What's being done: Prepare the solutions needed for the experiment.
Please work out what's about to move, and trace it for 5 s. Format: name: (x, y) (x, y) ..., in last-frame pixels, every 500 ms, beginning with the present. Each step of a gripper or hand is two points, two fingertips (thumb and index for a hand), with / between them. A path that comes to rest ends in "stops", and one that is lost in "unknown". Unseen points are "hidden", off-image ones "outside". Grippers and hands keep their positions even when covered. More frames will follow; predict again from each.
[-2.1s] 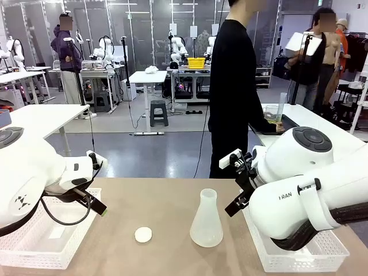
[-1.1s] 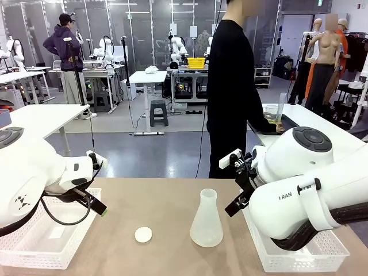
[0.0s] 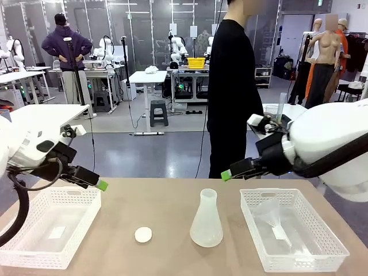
clear plastic beaker: (271, 114) (271, 114) (271, 114) (272, 114) (273, 114) (275, 113) (263, 116) (226, 122) (206, 130) (198, 143) (199, 155)
plastic graduated cylinder: (281, 110) (281, 110) (281, 110) (279, 110) (275, 108) (262, 108) (233, 112) (193, 121) (169, 128) (160, 137) (158, 146)
hand on the left: outside outside outside outside outside (265, 113)/(266, 118) (235, 117)/(235, 122) (195, 126)/(195, 132) (174, 130)/(172, 137) (166, 139)/(161, 147) (165, 149)/(159, 157)
hand on the right: outside outside outside outside outside (270, 105)/(273, 105) (263, 105)/(267, 105) (228, 110)/(235, 111) (211, 117)/(217, 120) (206, 128)/(212, 134) (207, 138)/(214, 145)
robot's left gripper: (107, 188)/(90, 185) (107, 189)/(90, 186) (113, 177)/(101, 179) (121, 176)/(117, 182) (107, 167)/(107, 185) (90, 152)/(97, 177) stops
robot's right gripper: (242, 178)/(222, 178) (240, 181)/(220, 181) (240, 181)/(221, 181) (232, 174)/(219, 159) (226, 175)/(220, 156) (225, 174)/(223, 155) (227, 171)/(229, 149) (228, 171)/(230, 149) (234, 185)/(228, 174) (264, 174)/(255, 177) (261, 177)/(250, 177)

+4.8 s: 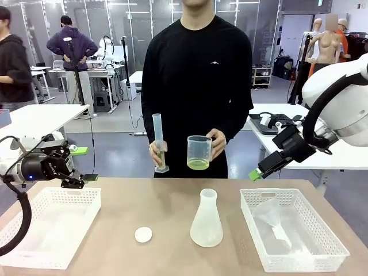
clear plastic beaker: (199, 153) (200, 158) (200, 163) (196, 164) (191, 164) stops
plastic graduated cylinder: (159, 144) (156, 150) (153, 157) (151, 157) stops
hand on the left: (166, 146)/(160, 154) (163, 154)/(158, 161) (160, 161)/(156, 168) (158, 161)/(153, 168) stops
hand on the right: (208, 136)/(213, 144) (207, 141)/(214, 147) (206, 145)/(215, 150) (203, 146)/(211, 151) (200, 147)/(206, 153) stops
robot's right gripper: (261, 177)/(251, 177) (266, 177)/(258, 184) (270, 171)/(273, 186) (272, 170)/(274, 185) (268, 173)/(274, 189) (267, 183)/(277, 195) (267, 188)/(280, 197) (266, 196)/(280, 204) (265, 206)/(280, 212) (269, 211)/(282, 215) (272, 214)/(277, 216)

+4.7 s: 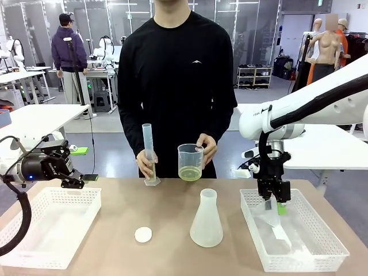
translucent plastic funnel: (270, 217) (270, 217) (270, 215) (270, 201) (277, 168) (286, 143) (286, 144) (266, 141) (238, 137) (213, 133) (212, 134)
clear plastic beaker: (190, 163) (190, 163) (190, 162) (190, 163) (189, 163) (189, 163) (202, 159) (204, 158) (200, 160) (192, 164) (192, 164)
hand on the right: (199, 145)/(205, 151) (199, 145)/(205, 151) (199, 145)/(205, 151) (198, 145)/(204, 151) (197, 145)/(204, 151) (197, 145)/(204, 151) (208, 141)/(216, 145) (208, 141)/(216, 143) (205, 143)/(213, 146) (200, 146)/(207, 151) (200, 146)/(206, 152)
robot's right gripper: (270, 212)/(280, 216) (274, 214)/(276, 215) (274, 213)/(275, 214) (274, 202)/(275, 202) (280, 167)/(281, 168) (291, 145)/(291, 146) (290, 147)/(290, 148) (285, 147)/(285, 148) (241, 139)/(241, 141) (218, 137)/(219, 138) (219, 137)/(220, 139)

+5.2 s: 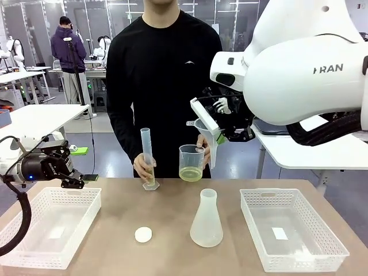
translucent plastic funnel: (211, 135) (208, 147) (206, 159) (206, 168) (207, 176) (207, 182) (207, 185) stops
robot's right gripper: (219, 139)/(220, 140) (215, 152)/(215, 153) (213, 162)/(213, 163) (212, 173)/(213, 175) (214, 183)/(214, 185) (212, 190)/(213, 191) (211, 192)/(212, 194) (209, 189)/(216, 201) (208, 188)/(218, 204) (207, 184)/(221, 206) (207, 184)/(221, 206)

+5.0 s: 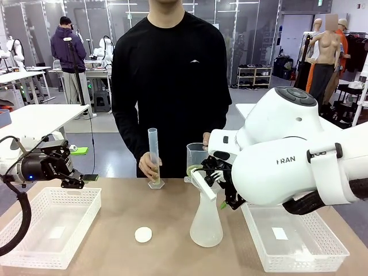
clear plastic beaker: (198, 162) (208, 157) (217, 153) (225, 149) (227, 151) (230, 152) (230, 154) (231, 153) (232, 152) stops
plastic graduated cylinder: (155, 159) (155, 156) (156, 154) (157, 152) (161, 154) (165, 155) (166, 156) (166, 155) (166, 153) stops
hand on the left: (161, 162)/(158, 169) (159, 159)/(157, 167) (158, 156)/(156, 165) (157, 153)/(155, 163) (161, 150)/(156, 162) (164, 148)/(157, 161) (165, 148)/(157, 161) (165, 146)/(157, 159) (166, 144)/(157, 156) (167, 142)/(156, 154) (167, 142)/(157, 153)
hand on the right: (205, 144)/(213, 150) (212, 138)/(221, 143) (220, 131)/(229, 136) (225, 127)/(236, 132) (226, 130)/(235, 134) (226, 133)/(235, 136) (223, 136)/(231, 137) (222, 135)/(231, 136) (220, 135)/(228, 136) (216, 135)/(223, 135) (214, 135)/(221, 134)
robot's right gripper: (207, 184)/(221, 206) (219, 166)/(232, 190) (263, 139)/(265, 161) (272, 147)/(271, 164) (271, 158)/(271, 172) (271, 161)/(275, 158) (285, 166)/(295, 153) (285, 167)/(294, 154) (278, 176)/(284, 160) (276, 177)/(280, 159) (276, 177)/(280, 159)

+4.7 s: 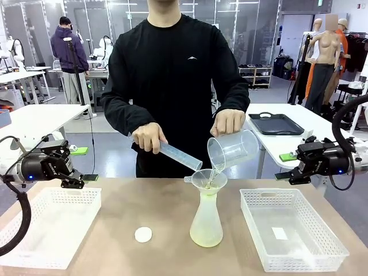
clear plastic beaker: (232, 150) (232, 150) (232, 151) (221, 152) (210, 153) (213, 154) (226, 155) (254, 155) (287, 171) (289, 192) (290, 205)
plastic graduated cylinder: (166, 151) (166, 151) (166, 151) (155, 149) (144, 148) (145, 149) (153, 151) (173, 145) (231, 148) (249, 174) (260, 190)
hand on the left: (167, 141)/(156, 153) (167, 142)/(157, 153) (167, 142)/(157, 153) (159, 147)/(150, 154) (150, 152)/(144, 155) (150, 153)/(146, 156) (155, 151)/(155, 156) (174, 143)/(178, 148) (233, 143)/(237, 149) (251, 167)/(254, 176) (241, 172)/(242, 180)
hand on the right: (214, 135)/(221, 134) (214, 135)/(221, 134) (214, 136)/(221, 135) (211, 135)/(219, 136) (209, 135)/(218, 138) (214, 136)/(223, 139) (225, 138)/(233, 139) (249, 139)/(255, 139) (278, 151)/(287, 153) (287, 174)/(296, 174) (292, 187)/(301, 186)
robot's right gripper: (276, 177)/(280, 159) (276, 177)/(280, 159) (276, 177)/(280, 159) (276, 177)/(280, 159) (274, 176)/(276, 159) (265, 173)/(259, 159) (269, 175)/(263, 161) (277, 176)/(261, 166) (267, 178)/(248, 165) (269, 179)/(249, 167) (266, 183)/(245, 171)

